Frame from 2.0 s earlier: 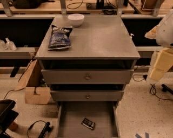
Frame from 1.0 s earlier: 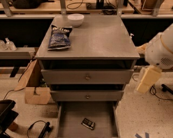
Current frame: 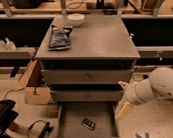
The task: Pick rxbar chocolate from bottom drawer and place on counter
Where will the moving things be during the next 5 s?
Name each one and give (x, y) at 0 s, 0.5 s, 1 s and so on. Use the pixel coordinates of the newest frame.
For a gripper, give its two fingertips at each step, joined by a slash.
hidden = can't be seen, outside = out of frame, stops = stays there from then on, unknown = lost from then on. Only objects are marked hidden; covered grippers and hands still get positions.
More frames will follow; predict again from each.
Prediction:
robot gripper with yellow fingers: (119, 82)/(117, 119) (117, 78)/(112, 112) (112, 84)/(106, 116) (103, 92)/(97, 122) (95, 97)/(89, 124) (93, 100)/(87, 126) (92, 101)/(86, 127) (88, 107)/(82, 131) (84, 112)/(78, 135) (85, 111)/(79, 132) (85, 110)/(80, 130)

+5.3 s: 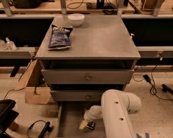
black rxbar chocolate bar: (88, 124) (88, 124) (88, 124) (88, 124) (88, 124) (89, 124) (89, 124) (88, 123) (91, 119) (96, 114) (101, 108)
robot gripper with yellow fingers: (85, 109)/(80, 129) (89, 112)/(84, 131) (91, 115)/(86, 134) (91, 115)/(86, 134) (91, 117)/(86, 133) (90, 121)/(87, 128) (90, 122)/(87, 127) (89, 121)/(86, 126) (91, 117)/(89, 122) (96, 112)/(93, 116) (100, 106)/(97, 110)

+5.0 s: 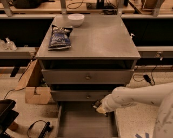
black rxbar chocolate bar: (101, 108) (103, 106) (105, 103) (105, 92) (105, 82) (104, 67) (102, 45) (101, 36) (99, 36) (97, 41) (94, 47)
robot gripper with yellow fingers: (100, 106)/(97, 110) (102, 103)/(99, 107) (104, 101)/(101, 105) (103, 91)/(100, 94) (102, 80)/(99, 84) (101, 65)/(98, 69) (99, 43)/(96, 47) (99, 34)/(96, 37) (99, 29)/(94, 35) (99, 27)/(92, 36) (99, 25)/(89, 37)

